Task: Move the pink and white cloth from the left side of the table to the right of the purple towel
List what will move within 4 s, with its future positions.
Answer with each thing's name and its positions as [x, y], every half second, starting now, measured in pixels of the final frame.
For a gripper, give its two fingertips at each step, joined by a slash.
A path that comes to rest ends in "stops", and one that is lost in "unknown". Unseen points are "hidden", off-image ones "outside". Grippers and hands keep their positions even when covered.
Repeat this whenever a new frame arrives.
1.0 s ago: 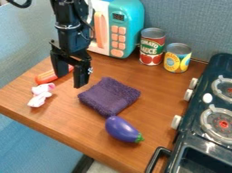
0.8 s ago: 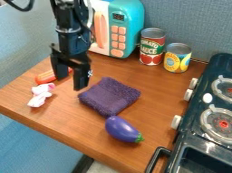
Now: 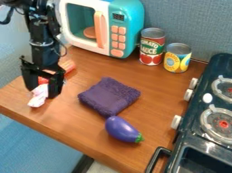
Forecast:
pink and white cloth: [41, 95] [41, 95] [39, 95] [48, 89] [91, 67] [146, 85] [153, 103] [151, 108] [152, 114]
black robot gripper: [33, 90]/[53, 97] [27, 92]/[50, 100] [20, 100]/[41, 106] [37, 98]/[46, 101] [78, 75]/[86, 79] [132, 93]/[140, 98] [140, 110]/[147, 115] [138, 114]/[147, 121] [136, 109]/[157, 121]

